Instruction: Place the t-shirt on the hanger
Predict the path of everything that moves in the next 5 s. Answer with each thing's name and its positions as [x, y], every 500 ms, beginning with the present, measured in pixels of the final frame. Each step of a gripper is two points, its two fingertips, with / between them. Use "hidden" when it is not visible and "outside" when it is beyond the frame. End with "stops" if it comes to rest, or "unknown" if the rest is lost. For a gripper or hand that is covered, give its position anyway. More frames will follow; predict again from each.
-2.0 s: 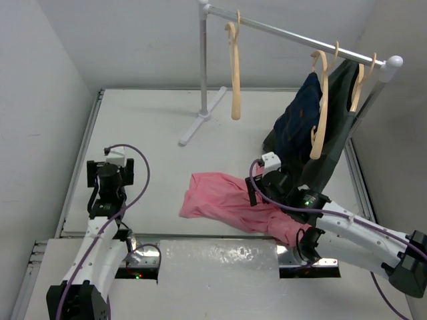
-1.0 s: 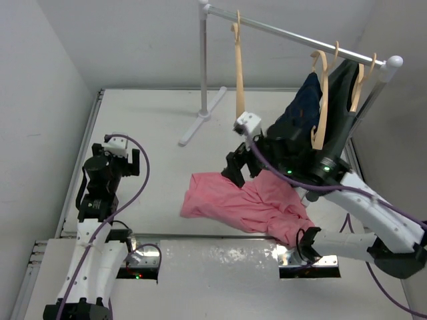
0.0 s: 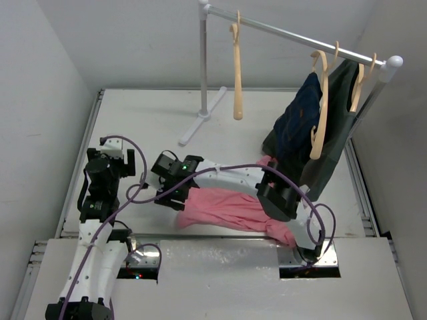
pink t-shirt: [243, 203] [244, 203] [209, 209] [197, 208] [186, 207] stops
beige hanger: [238, 65] [238, 65] [234, 65] [236, 65] [237, 65] [235, 65] [234, 65] [233, 65] [235, 65] [237, 65] [244, 54]
robot's left gripper: [104, 156]/[129, 156] [104, 156]/[129, 156] [93, 157]/[119, 154] [140, 141]/[157, 151] [209, 182]/[211, 205] [211, 196]/[211, 198] [184, 162]/[184, 163] [172, 172]/[182, 192] [163, 170]/[177, 187] stops
robot's right gripper: [178, 207]/[181, 192] [229, 197]/[234, 192] [167, 212]/[168, 201] [222, 182]/[225, 179] [251, 206]/[269, 198] [256, 209]/[256, 209] [254, 204]/[254, 204] [239, 178]/[260, 162] [220, 55]/[255, 52] [222, 64]/[250, 59] [249, 68]/[253, 68]

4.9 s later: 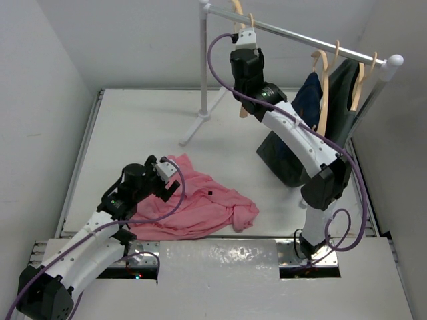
beige hanger: [244, 55] [246, 53] [245, 66] [247, 109] [252, 143] [254, 167] [253, 177] [255, 183] [250, 176] [248, 171] [243, 174]
robot's left gripper: [162, 168]/[177, 184] [162, 168]/[177, 184] [162, 168]/[177, 184] [172, 168]/[183, 184] [187, 179]/[195, 197] [185, 182]/[186, 183] [190, 163]/[190, 164] [192, 163]/[192, 164] [194, 165]/[194, 166] [196, 160]/[197, 161] [199, 152]/[200, 152]
robot's right gripper: [246, 68]/[256, 66] [249, 67]/[252, 67] [250, 72]/[254, 71] [248, 110]/[251, 109] [258, 152]/[260, 151] [259, 168]/[261, 166] [263, 182]/[265, 179] [264, 189]/[266, 187] [256, 182]/[258, 180] [252, 175]/[254, 172] [247, 176]/[248, 173]

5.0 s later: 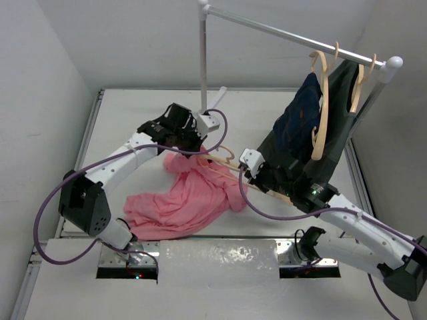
pink t-shirt: [184, 200] [180, 198] [174, 201] [173, 202] [173, 202] [174, 200] [172, 201] [172, 201] [171, 201] [171, 202] [168, 203]
beige hanger: [242, 174] [236, 175] [230, 181] [224, 185] [224, 183] [222, 181] [215, 180] [211, 179] [211, 179] [214, 182] [198, 188]
robot's left gripper: [199, 152]/[200, 152] [207, 154]/[207, 155] [206, 156]/[206, 175] [181, 142]/[189, 168] [182, 172]/[191, 192] [188, 174]/[189, 175] [178, 159]/[179, 160] [174, 155]/[175, 176] [184, 154]/[188, 180] [192, 171]/[192, 175] [176, 179]/[176, 182]
robot's right gripper: [247, 176]/[248, 173] [237, 176]/[238, 173] [231, 182]/[232, 179] [226, 187]/[227, 184] [225, 184]/[226, 182] [225, 182]/[227, 180] [219, 179]/[221, 177] [215, 179]/[216, 176] [215, 179]/[216, 177] [217, 183]/[218, 180] [215, 188]/[223, 164]

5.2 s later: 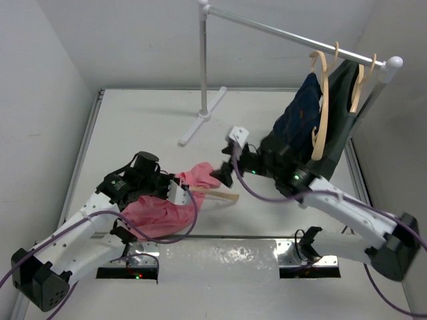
pink t-shirt: [167, 203] [167, 204] [167, 204] [175, 201] [180, 199] [182, 197] [181, 198] [182, 199] [182, 199] [188, 198] [201, 182]
beige hanger: [189, 191] [188, 192] [188, 190] [192, 184] [200, 173] [204, 169] [206, 172] [209, 173] [212, 175] [223, 177] [240, 161]
robot's left gripper: [174, 181]/[173, 184] [173, 183]/[172, 186] [173, 183]/[172, 186] [173, 178]/[173, 181] [172, 166]/[173, 169] [174, 163]/[174, 167] [181, 160]/[182, 163] [190, 166]/[190, 170] [192, 169]/[192, 173] [187, 147]/[188, 164] [169, 112]/[188, 134]
robot's right gripper: [210, 172]/[220, 152] [187, 181]/[198, 173] [181, 181]/[188, 176] [227, 169]/[227, 169] [252, 170]/[252, 170] [259, 158]/[260, 158] [238, 163]/[240, 161] [223, 175]/[230, 156] [216, 175]/[219, 167] [228, 176]/[229, 174] [242, 158]/[245, 157]

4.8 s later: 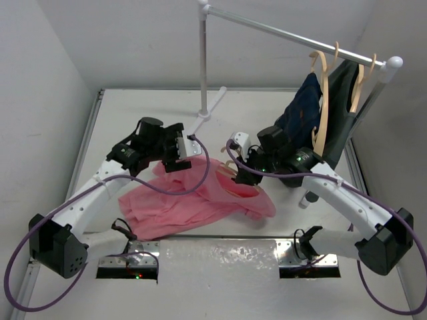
pink t-shirt: [192, 197] [211, 164] [219, 143] [218, 145] [215, 152] [203, 157] [202, 146] [198, 134] [198, 118] [209, 100] [214, 96]
beige hanger: [232, 179] [249, 141] [246, 123] [246, 120] [243, 122] [230, 126] [222, 110] [215, 89] [210, 64] [220, 45] [230, 41]
robot's left gripper: [180, 137]/[185, 161] [163, 103]/[188, 121] [218, 146]/[232, 169] [223, 145]/[229, 154] [226, 148]/[229, 152] [220, 144]/[223, 147] [204, 126]/[207, 128] [198, 112]/[201, 115] [193, 89]/[197, 92] [203, 69]/[207, 72] [213, 63]/[217, 65]
robot's right gripper: [236, 180]/[237, 178] [251, 141]/[254, 141] [242, 121]/[244, 122] [237, 121]/[239, 122] [235, 124]/[238, 127] [221, 123]/[239, 126] [236, 130]/[256, 122] [241, 143]/[258, 138] [242, 144]/[259, 139] [245, 144]/[262, 139] [251, 148]/[268, 142]

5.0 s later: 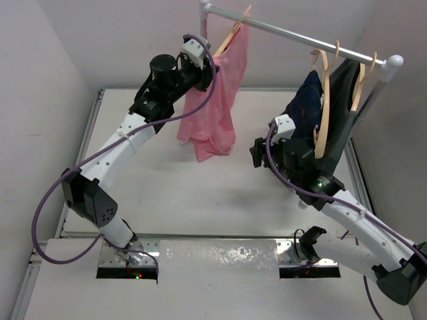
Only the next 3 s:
pink t-shirt: [215, 95] [219, 95] [218, 99] [218, 107] stops
beige hanger: [231, 41] [233, 45] [231, 46] [232, 51] stops
robot's left gripper: [213, 64]/[217, 67] [215, 66]/[225, 73] [220, 56]/[229, 63] [223, 58]/[236, 68] [170, 44]/[197, 55] [107, 135]/[131, 137] [107, 162]/[130, 163]
robot's right gripper: [251, 148]/[268, 142] [250, 149]/[268, 143] [248, 150]/[267, 144] [241, 146]/[254, 142] [246, 154]/[269, 150] [257, 169]/[281, 165] [264, 168]/[288, 167]

